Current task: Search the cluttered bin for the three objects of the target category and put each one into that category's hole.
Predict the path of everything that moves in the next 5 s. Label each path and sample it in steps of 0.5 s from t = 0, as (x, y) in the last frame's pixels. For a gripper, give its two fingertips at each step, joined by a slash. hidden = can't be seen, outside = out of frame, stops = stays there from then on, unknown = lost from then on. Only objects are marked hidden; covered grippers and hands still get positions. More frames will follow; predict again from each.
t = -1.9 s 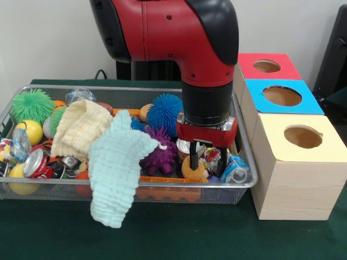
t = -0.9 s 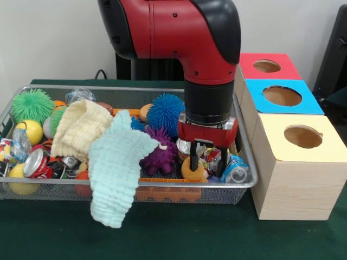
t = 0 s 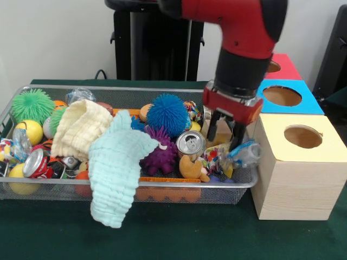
colorful crumpled paper: (216, 157) (216, 157) (213, 161) (209, 161) (209, 159) (207, 159) (204, 161) stops
crushed plastic bottle with blue label: (241, 154) (241, 151) (231, 161) (230, 166) (230, 169) stops
brown squirrel toy: (194, 170) (194, 170) (194, 170) (191, 170) (189, 170) (188, 170) (177, 172) (166, 174) (163, 175) (161, 175) (159, 175)
gripper: (227, 151)/(210, 142) (231, 141)/(217, 130) (216, 155)/(203, 143) (214, 159)/(202, 147) (218, 159)/(206, 147) (215, 162)/(203, 150) (190, 177)/(179, 164) (175, 186)/(165, 174) (168, 183)/(167, 181) (167, 183)/(164, 180) (169, 186)/(158, 173)

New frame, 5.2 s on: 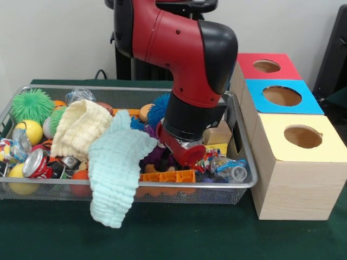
colorful crumpled paper: (203, 162) (203, 162) (203, 162) (202, 161) (202, 161) (202, 161) (202, 161) (201, 161) (200, 161) (201, 159) (206, 155)
gripper: (170, 186)/(159, 173) (174, 187)/(165, 175) (192, 189)/(182, 177) (199, 181)/(188, 170) (201, 179)/(189, 168) (200, 181)/(189, 170) (200, 180)/(188, 170) (198, 181)/(185, 171) (198, 179)/(185, 169) (198, 176)/(191, 170) (202, 173)/(202, 173)

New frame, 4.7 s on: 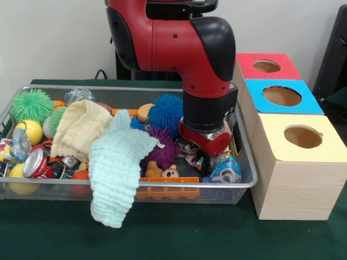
colorful crumpled paper: (204, 157) (208, 154) (216, 149) (225, 143) (227, 139) (230, 132) (236, 125) (241, 123) (247, 121) (254, 118) (263, 112)
gripper: (199, 173)/(199, 173) (203, 173)/(203, 173) (209, 169)/(209, 169) (225, 153)/(225, 153) (222, 150)/(222, 150) (215, 144)/(215, 144) (220, 136)/(220, 136) (233, 131)/(233, 131) (253, 128)/(253, 128) (260, 124)/(260, 124) (264, 121)/(264, 121)

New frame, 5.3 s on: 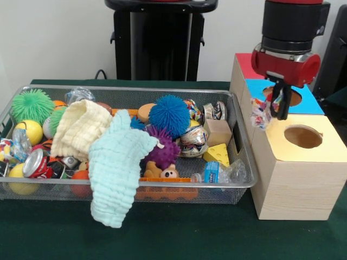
colorful crumpled paper: (269, 108) (319, 106) (333, 112) (335, 116) (338, 121) (335, 124) (320, 110) (336, 98) (330, 111) (314, 127) (302, 131)
gripper: (274, 117)/(274, 117) (313, 116)/(313, 116) (330, 133)/(330, 133) (329, 136)/(329, 136) (328, 139)/(328, 139) (311, 143)/(311, 143) (290, 119)/(290, 119) (321, 108)/(321, 108) (315, 129)/(315, 129) (286, 137)/(286, 137) (273, 137)/(273, 137)

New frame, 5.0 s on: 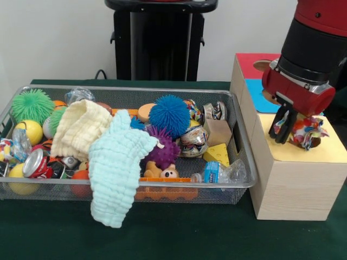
colorful crumpled paper: (302, 131) (301, 134) (304, 132) (308, 130) (315, 125) (317, 123) (317, 123) (318, 124) (320, 125) (320, 127) (314, 134)
gripper: (272, 138)/(272, 138) (271, 143)/(271, 143) (274, 143)/(274, 143) (280, 140)/(280, 140) (286, 133)/(286, 133) (286, 132)/(286, 132) (286, 133)/(286, 133) (288, 134)/(288, 134) (294, 135)/(294, 135) (293, 138)/(293, 138) (285, 151)/(285, 151)

